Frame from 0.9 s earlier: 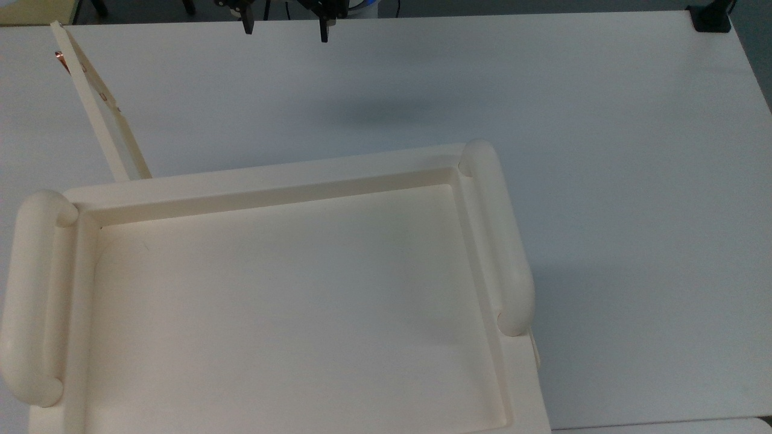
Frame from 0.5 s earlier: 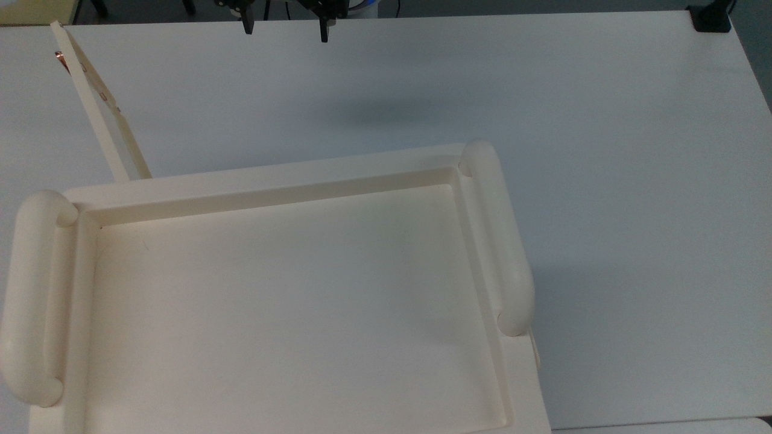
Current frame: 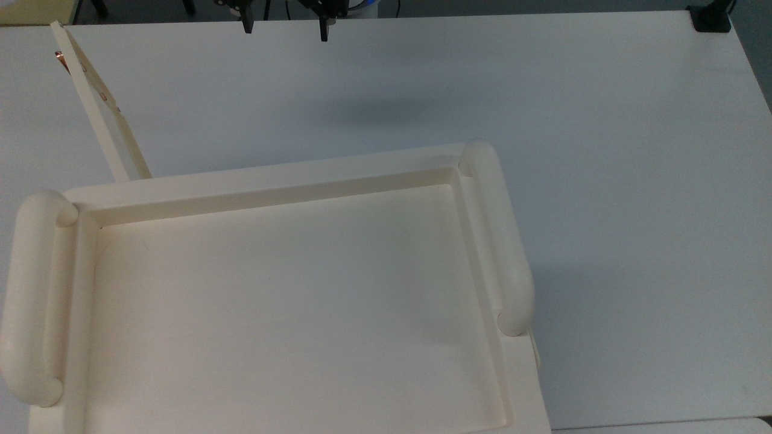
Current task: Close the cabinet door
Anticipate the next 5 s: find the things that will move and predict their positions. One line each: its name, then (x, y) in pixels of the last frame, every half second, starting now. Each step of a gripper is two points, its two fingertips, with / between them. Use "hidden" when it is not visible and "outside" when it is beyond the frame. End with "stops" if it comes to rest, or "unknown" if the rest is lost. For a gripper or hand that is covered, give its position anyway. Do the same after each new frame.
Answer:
cream cabinet door: (121, 147) (121, 147) (121, 147) (121, 147) (121, 147) (121, 147) (121, 147) (180, 143) (238, 161) (285, 195) hidden
black two-finger gripper: (249, 33)/(324, 41) (245, 27)/(322, 34) (245, 28)/(324, 31) outside outside outside outside (63, 48)/(140, 66) (138, 91)/(222, 99) (238, 159)/(328, 152) (257, 194)/(349, 182)

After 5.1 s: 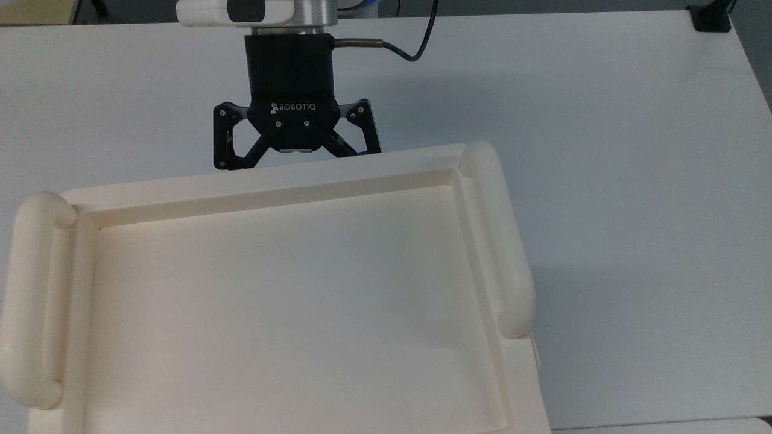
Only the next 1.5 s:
black two-finger gripper: (262, 203)/(355, 190) (258, 193)/(347, 185) (269, 126)/(346, 124) (261, 50)/(337, 52)

